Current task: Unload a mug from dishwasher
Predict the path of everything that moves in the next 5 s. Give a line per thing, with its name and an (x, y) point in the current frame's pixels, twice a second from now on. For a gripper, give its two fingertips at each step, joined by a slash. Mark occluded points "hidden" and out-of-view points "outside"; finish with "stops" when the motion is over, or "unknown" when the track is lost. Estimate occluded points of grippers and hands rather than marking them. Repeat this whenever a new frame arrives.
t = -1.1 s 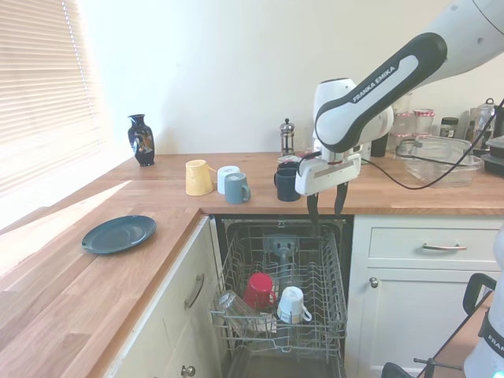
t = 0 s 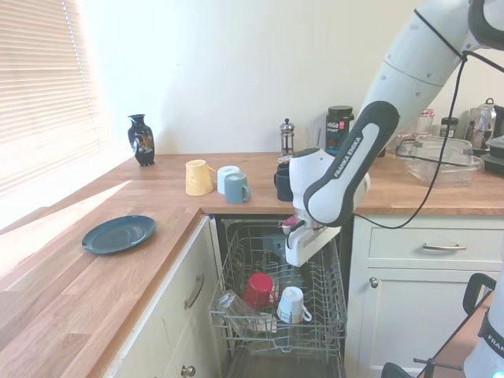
white patterned mug: (292, 305) (292, 305) (292, 305) (292, 305) (292, 305) (292, 305) (292, 305) (292, 304) (290, 298) (289, 291) (288, 277)
red mug: (259, 290) (259, 290) (259, 290) (259, 290) (259, 290) (259, 290) (259, 290) (259, 289) (261, 283) (261, 281) (261, 279)
clear drinking glass: (239, 313) (239, 313) (239, 313) (239, 313) (239, 313) (239, 313) (239, 313) (239, 312) (243, 305) (242, 301) (242, 299)
gripper: (326, 271)/(310, 287) (323, 287)/(308, 305) (319, 291)/(305, 310) (315, 294)/(302, 313) (309, 306)/(296, 325) (310, 310)/(298, 329) (306, 313)/(294, 331) (309, 315)/(296, 334) (307, 316)/(298, 327) (306, 307)/(303, 309) (302, 293)/(301, 294)

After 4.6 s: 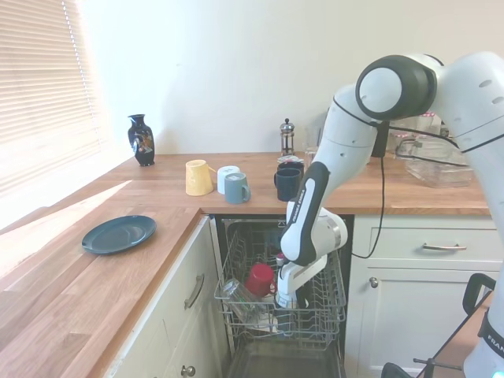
white patterned mug: (288, 290) (287, 274) (286, 258) (294, 231) (309, 201) (328, 194) (325, 188) (321, 185) stops
gripper: (304, 307)/(303, 308) (302, 291)/(301, 292) (300, 273)/(299, 274) (302, 240)/(301, 241) (323, 214)/(321, 215) (340, 208)/(339, 208) (336, 201)/(335, 202) (333, 197)/(332, 198) (330, 199)/(329, 200) stops

